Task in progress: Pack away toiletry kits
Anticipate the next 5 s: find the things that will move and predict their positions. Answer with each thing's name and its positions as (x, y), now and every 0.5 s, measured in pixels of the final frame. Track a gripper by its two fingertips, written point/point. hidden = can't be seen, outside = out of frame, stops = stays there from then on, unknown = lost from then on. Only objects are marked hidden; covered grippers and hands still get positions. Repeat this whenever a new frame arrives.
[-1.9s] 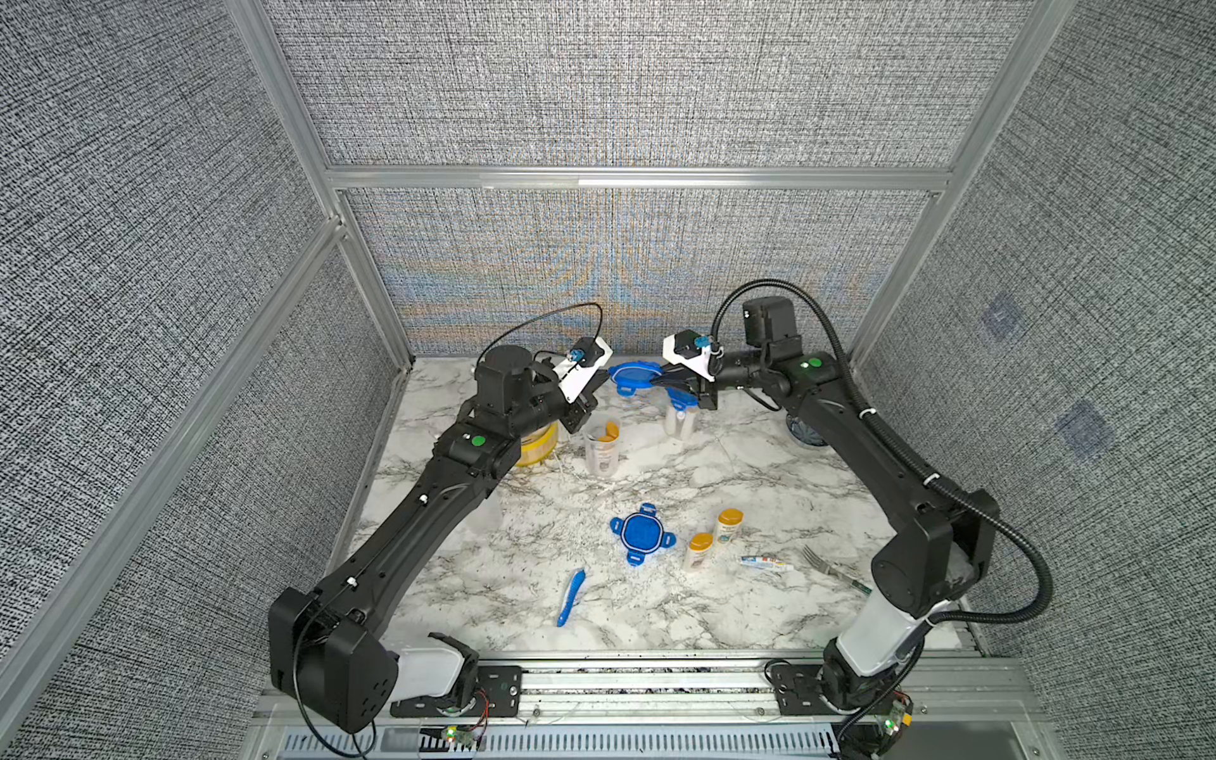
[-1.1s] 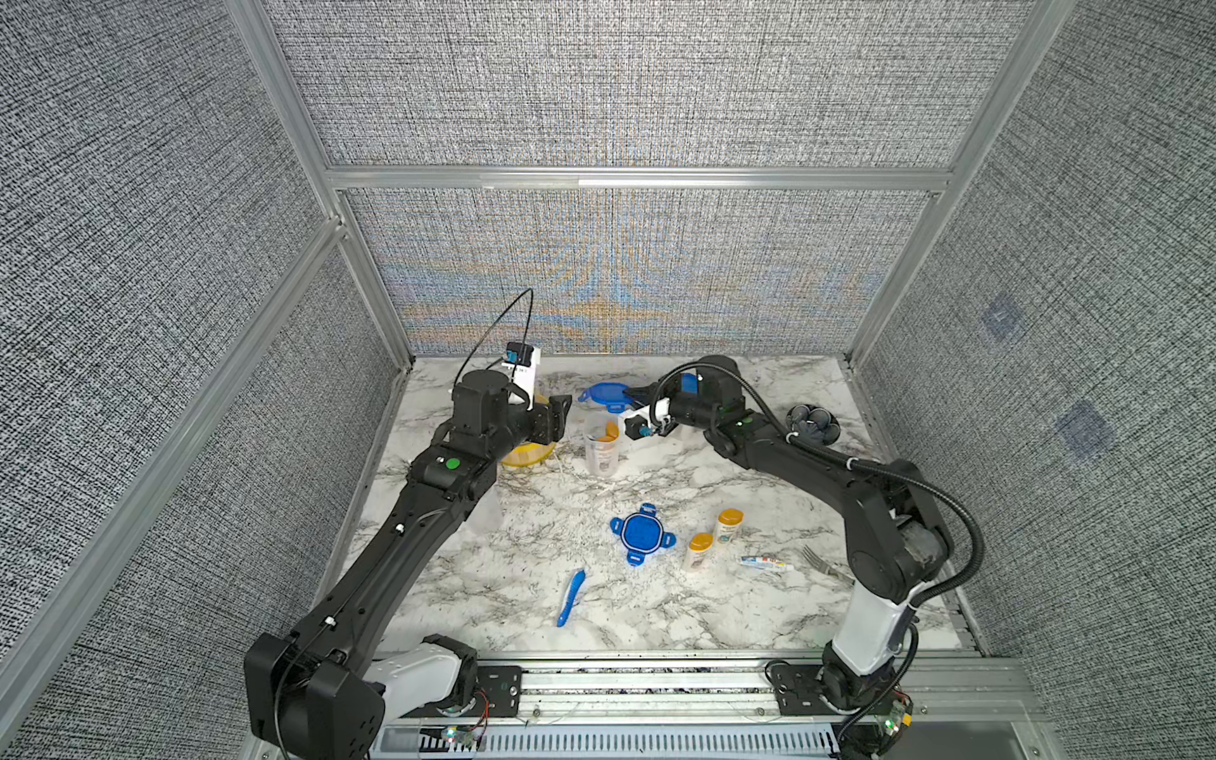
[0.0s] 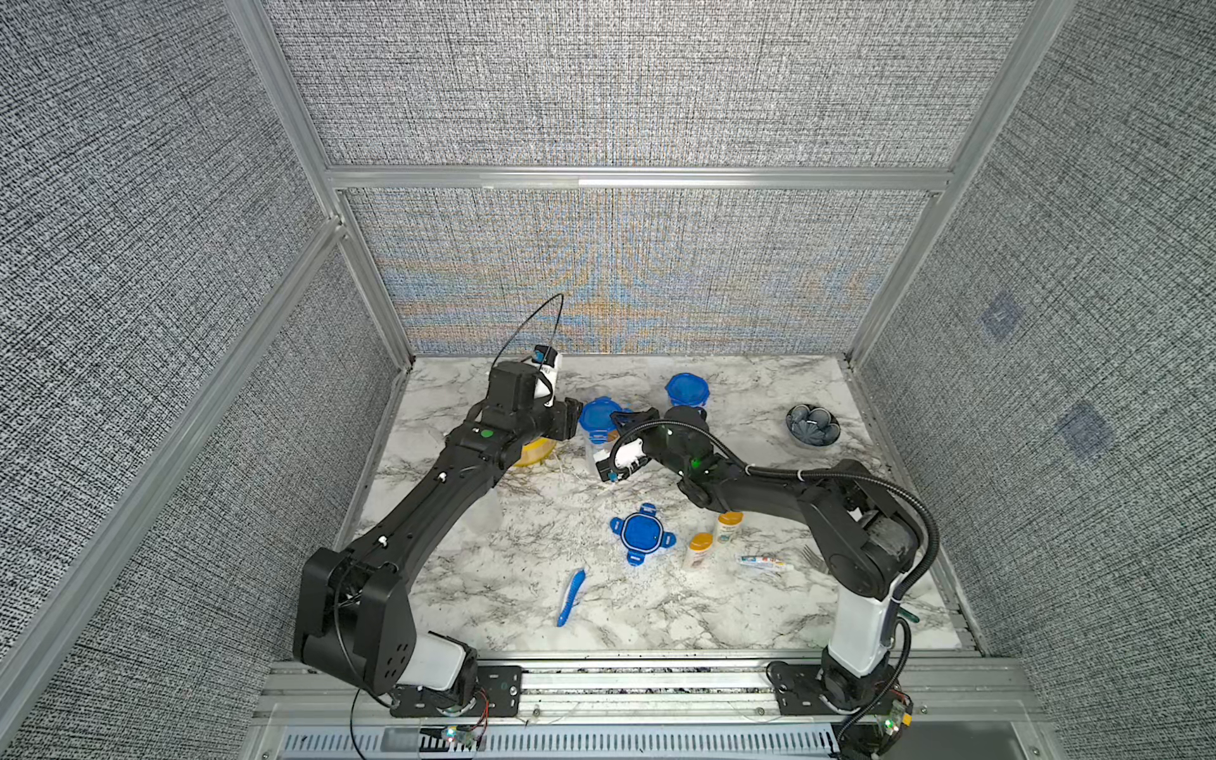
robot's left gripper: (551, 400)/(581, 406) (555, 402)/(584, 408) (561, 402)/(586, 407) (567, 406)/(589, 411) (567, 408)/(588, 413) (571, 411)/(589, 415) (574, 410)/(588, 414) (576, 414)/(589, 418) (575, 411)/(586, 414) (578, 411)/(588, 414) (583, 403)/(596, 407)
robot's right gripper: (613, 417)/(613, 415) (612, 416)/(612, 414) (616, 418)/(616, 416) (617, 420)/(617, 417) (616, 421)/(616, 419) (619, 424)/(618, 422) (616, 425)/(616, 423) (615, 422)/(614, 420) (623, 425)/(622, 408) (665, 421)/(672, 389) (661, 418)/(683, 390)

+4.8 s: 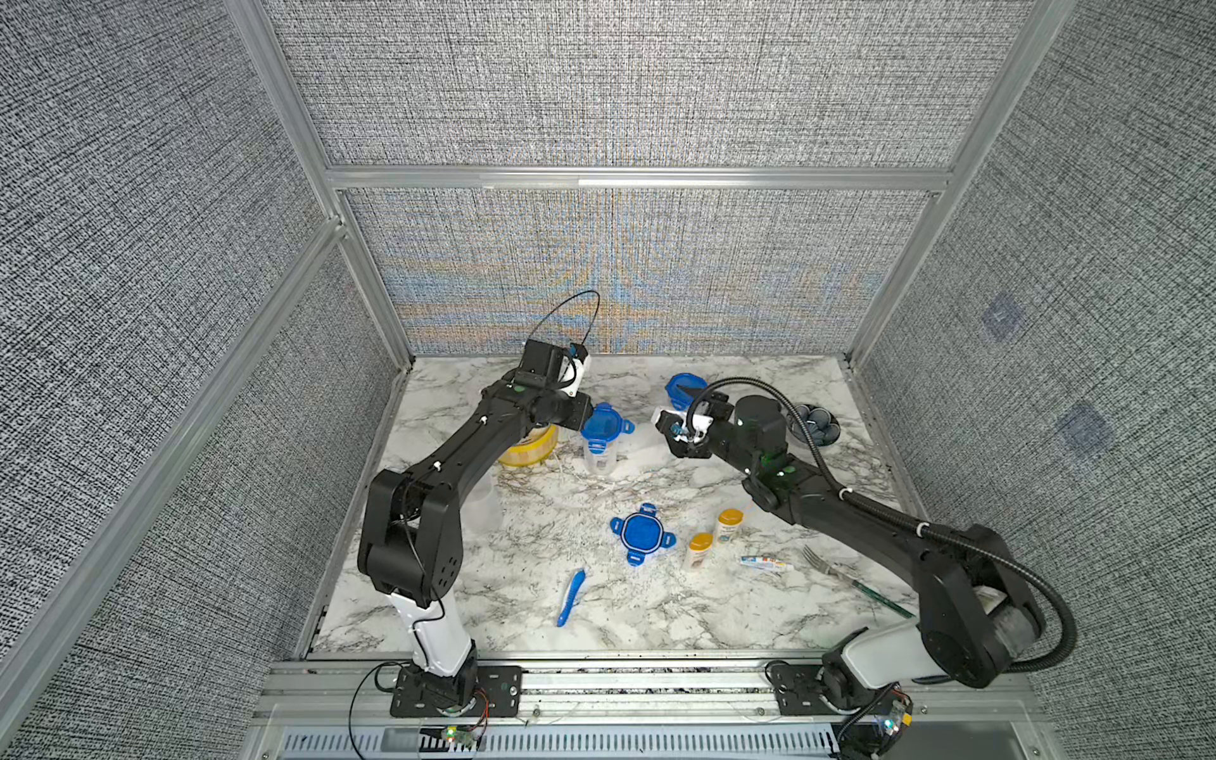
robot's left gripper: (579, 407)/(592, 411) (586, 416)/(623, 426) (580, 417)/(626, 426) (578, 414)/(625, 423) (578, 416)/(624, 425) (579, 430)/(620, 438) (578, 425)/(623, 436) (575, 429)/(621, 442) (540, 418)/(587, 426) (547, 409)/(592, 417) (552, 405)/(595, 414)
robot's right gripper: (662, 423)/(679, 387) (676, 418)/(703, 405) (715, 448)/(747, 446) (717, 451)/(748, 450) (719, 451)/(748, 451) (722, 454)/(750, 455) (721, 454)/(752, 455) (717, 456)/(751, 455) (643, 435)/(668, 408) (601, 438)/(614, 403) (593, 442)/(607, 409)

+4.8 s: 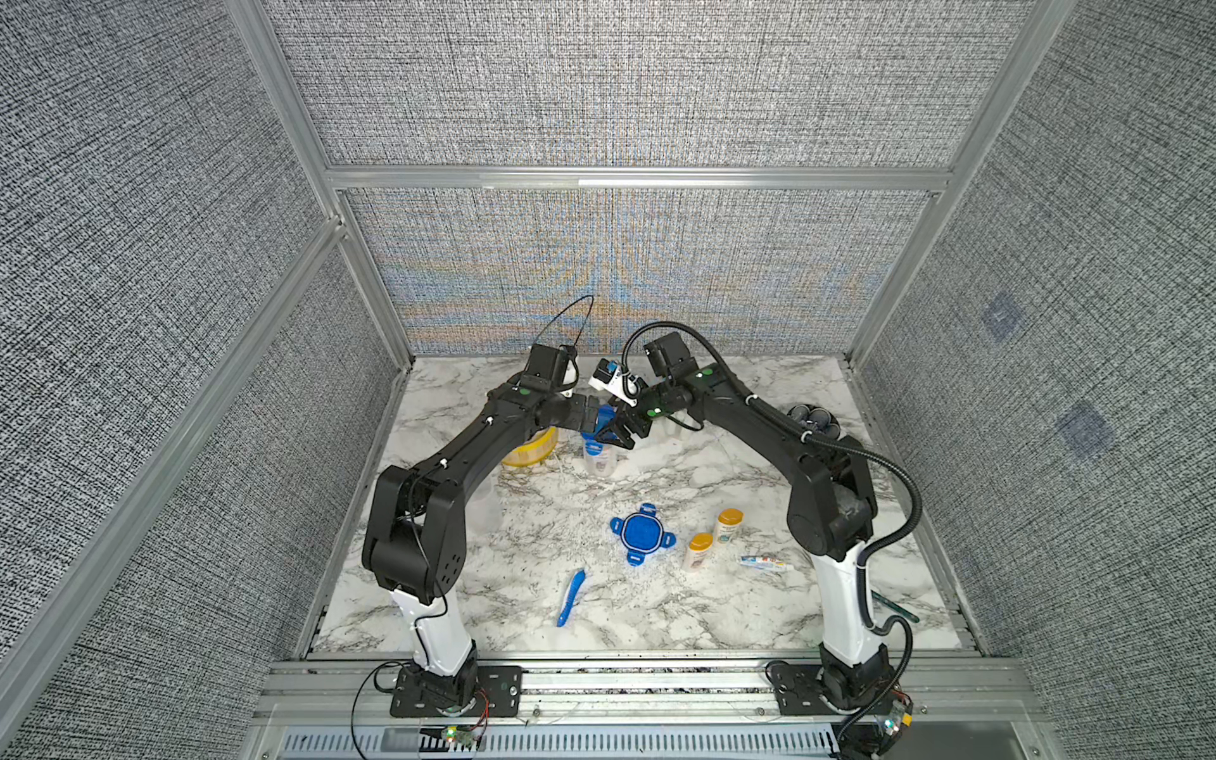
clear plastic container: (481, 507) (481, 507) (481, 507) (481, 507) (481, 507) (481, 504) (481, 502) (535, 502) (566, 506) (574, 508) (576, 507)
robot's left gripper: (551, 406)/(594, 414) (551, 405)/(595, 413) (553, 404)/(595, 412) (546, 400)/(591, 409) (469, 461)/(513, 459) (430, 495)/(456, 491) (451, 496)/(458, 496) (508, 493)/(513, 493) (531, 503)/(537, 503) (531, 486)/(556, 490) (528, 486)/(559, 492)
robot's right gripper: (596, 438)/(610, 404) (593, 446)/(604, 414) (596, 450)/(606, 415) (652, 446)/(674, 423) (677, 482)/(700, 473) (686, 486)/(707, 480) (688, 486)/(708, 481) (687, 484)/(708, 480) (688, 485)/(713, 482) (700, 489)/(723, 483) (694, 521)/(720, 513)

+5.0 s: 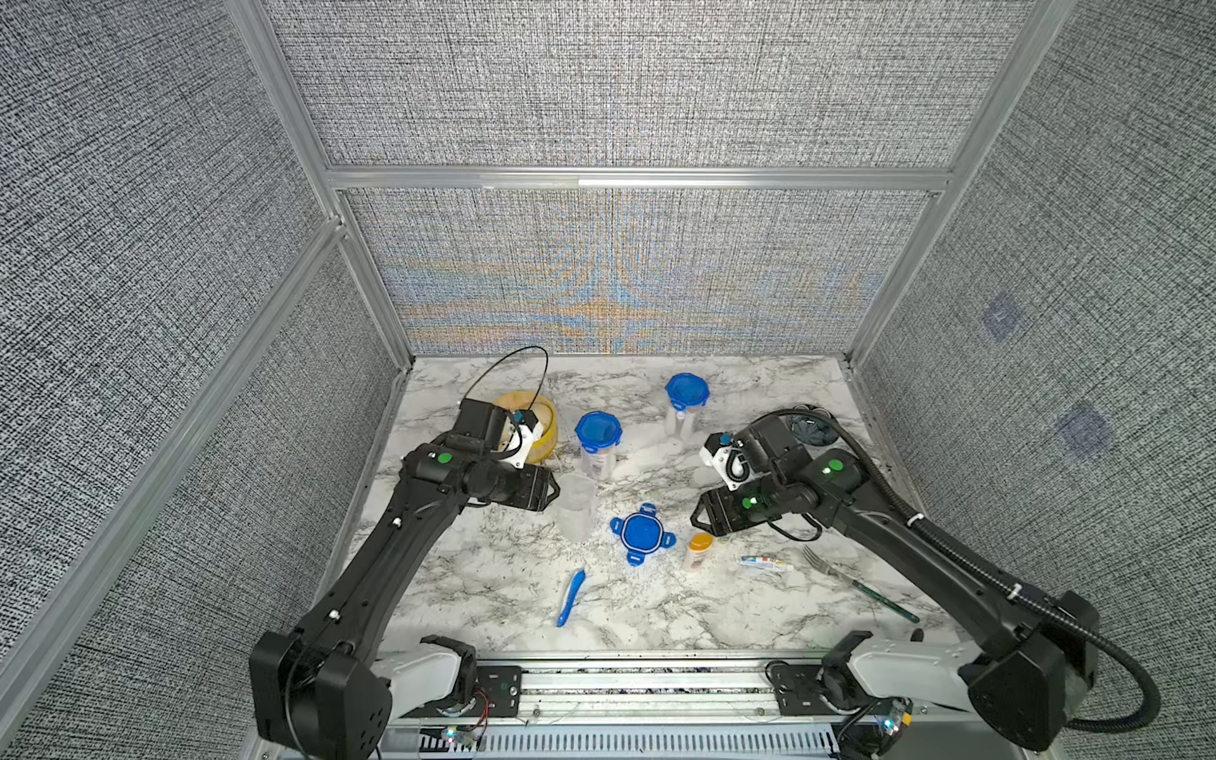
small orange-capped bottle: (697, 549) (697, 549) (697, 549) (697, 549) (697, 549) (692, 542) (634, 496) (585, 486) (579, 498) stops
robot's left gripper: (527, 486)/(558, 492) (563, 485)/(587, 494) (566, 486)/(589, 493) (566, 486)/(588, 493) (563, 488)/(586, 494) (563, 488)/(585, 494) (529, 485)/(558, 490) (510, 483)/(542, 488) (516, 486)/(547, 491) (516, 487)/(548, 492) (533, 490)/(561, 495)
robot's right gripper: (694, 520)/(720, 513) (706, 537)/(733, 535) (684, 547)/(716, 542) (684, 547)/(717, 539) (688, 550)/(715, 544) (689, 538)/(707, 533) (633, 476)/(650, 469) (588, 477)/(604, 468) (571, 494)/(587, 483) (564, 492)/(586, 476) (629, 477)/(657, 463)

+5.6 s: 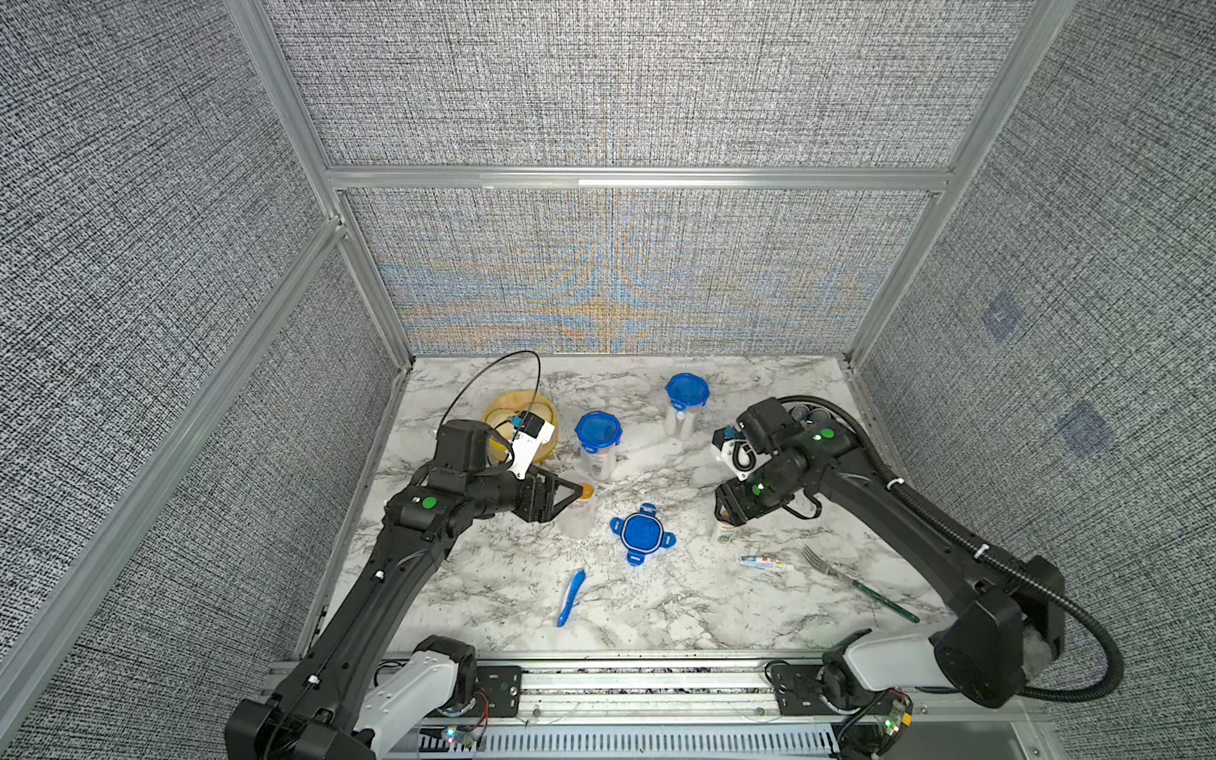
small orange-capped bottle: (728, 524) (728, 524) (728, 524) (726, 528) (699, 496) (610, 477) (584, 477) (576, 490) (568, 505) (568, 507) hidden
robot's left gripper: (558, 479)/(581, 491) (559, 478)/(582, 490) (560, 478)/(582, 489) (559, 478)/(582, 489) (540, 477)/(567, 485) (518, 482)/(545, 486) (525, 485)/(551, 489) (527, 484)/(553, 488) (525, 485)/(551, 489) (542, 481)/(567, 488) (582, 476)/(606, 487)
robot's right gripper: (718, 516)/(745, 505) (713, 521)/(742, 510) (711, 525)/(735, 515) (722, 523)/(732, 519) (698, 486)/(707, 482) (604, 462)/(611, 456) (581, 463)/(588, 457) (568, 484)/(580, 474) (561, 484)/(574, 473) (636, 470)/(655, 460) (735, 537)/(749, 521)

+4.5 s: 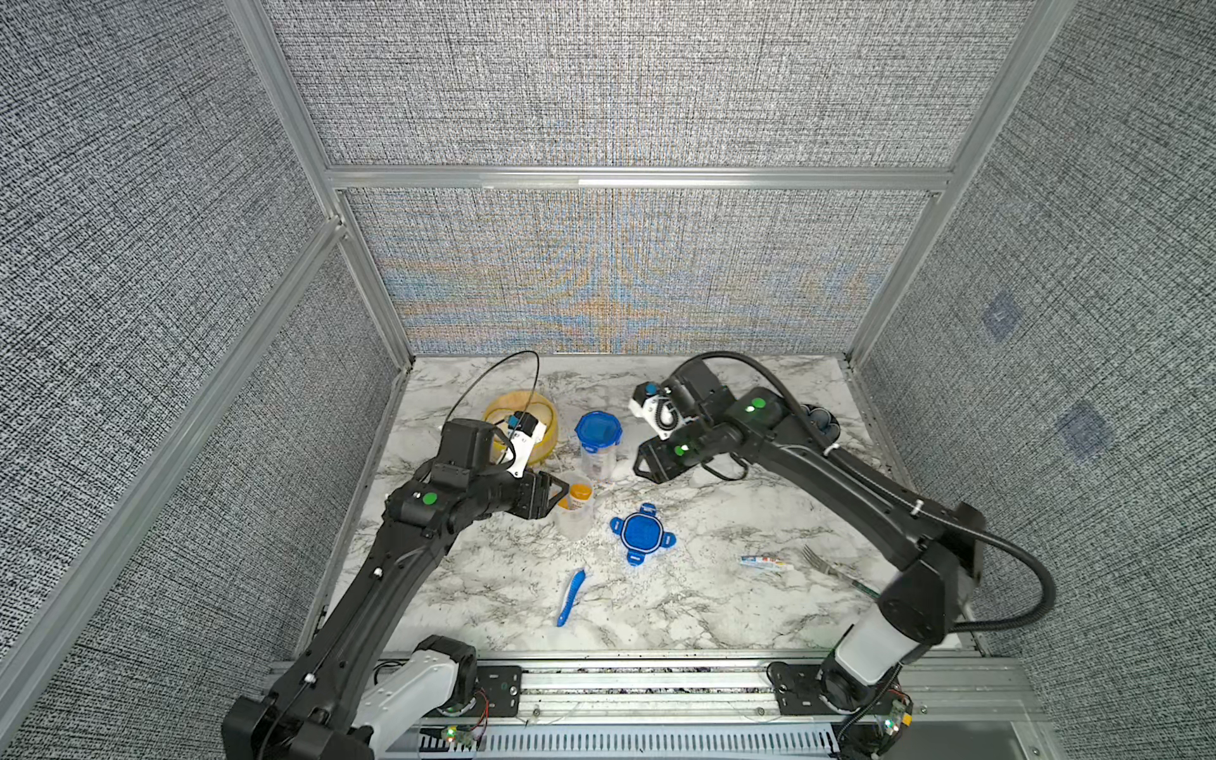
small toothpaste tube: (766, 562) (766, 562) (766, 562) (765, 562) (745, 550) (648, 485) (600, 465) (583, 474) (566, 483) (572, 498) (574, 505)
robot's left gripper: (542, 481)/(567, 488) (582, 476)/(606, 487) (589, 483)/(612, 494) (604, 492)/(624, 502) (603, 490)/(622, 501) (558, 470)/(588, 477) (512, 487)/(546, 487) (505, 501)/(539, 502) (512, 498)/(544, 498) (517, 490)/(548, 491) (532, 517)/(560, 522)
robot's right gripper: (636, 470)/(655, 460) (735, 537)/(749, 521) (744, 571)/(748, 552) (743, 569)/(746, 555) (743, 555)/(743, 553) (663, 458)/(663, 457) (561, 456)/(562, 455) (555, 471)/(556, 470) (553, 460)/(553, 459) (557, 473)/(558, 473) (583, 476)/(593, 460)

